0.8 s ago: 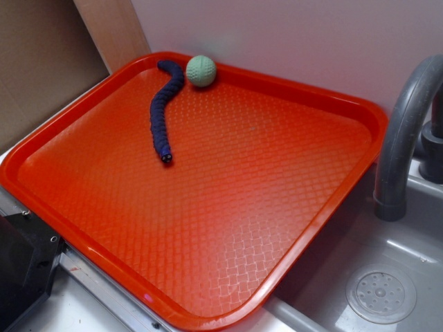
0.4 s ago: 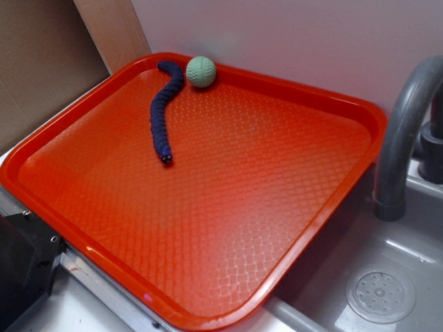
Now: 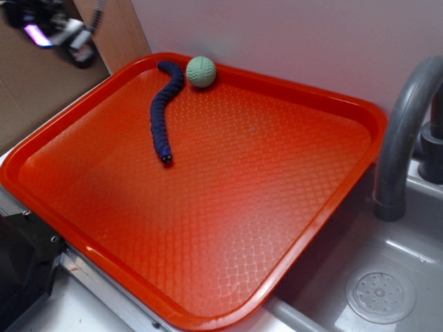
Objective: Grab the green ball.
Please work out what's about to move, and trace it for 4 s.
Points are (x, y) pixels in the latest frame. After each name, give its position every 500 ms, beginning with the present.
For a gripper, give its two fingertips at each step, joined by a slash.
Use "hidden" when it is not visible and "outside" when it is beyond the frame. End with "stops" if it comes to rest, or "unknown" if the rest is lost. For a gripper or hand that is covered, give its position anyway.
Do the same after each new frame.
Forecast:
green dimpled ball: (201, 72) (201, 72) (201, 72) (201, 72) (201, 73) (203, 75) (183, 64) (132, 38) (81, 12)
robot's right gripper: (67, 50)/(95, 65) (155, 61)/(176, 79) (177, 53)/(198, 69) (198, 64)/(218, 76) (215, 78)/(228, 89) (218, 80)/(227, 88) (216, 81)/(225, 87) (178, 75)/(189, 80) (82, 14)/(98, 14)

